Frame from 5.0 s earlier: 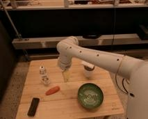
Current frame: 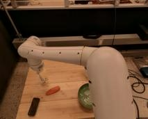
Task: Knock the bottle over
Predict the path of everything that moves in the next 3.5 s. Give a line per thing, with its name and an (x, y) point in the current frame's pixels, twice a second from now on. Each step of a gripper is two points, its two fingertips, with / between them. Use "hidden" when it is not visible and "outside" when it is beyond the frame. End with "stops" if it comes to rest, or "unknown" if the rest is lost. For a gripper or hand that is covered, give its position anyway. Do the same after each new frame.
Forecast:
robot's right gripper: (44, 79)/(33, 68) (42, 79)/(32, 69) (38, 74)/(33, 70) (31, 71)/(30, 70) (26, 67)/(25, 67) (32, 65)/(31, 64) (38, 66)/(35, 61) (36, 68)/(34, 66)

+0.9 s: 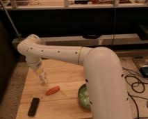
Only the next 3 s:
robot's right gripper: (38, 75)/(33, 70) (34, 71)/(33, 71) (25, 68)/(25, 67) (31, 65)/(31, 64) (38, 66)/(35, 62) (36, 67)/(34, 65) (37, 70)/(35, 67)

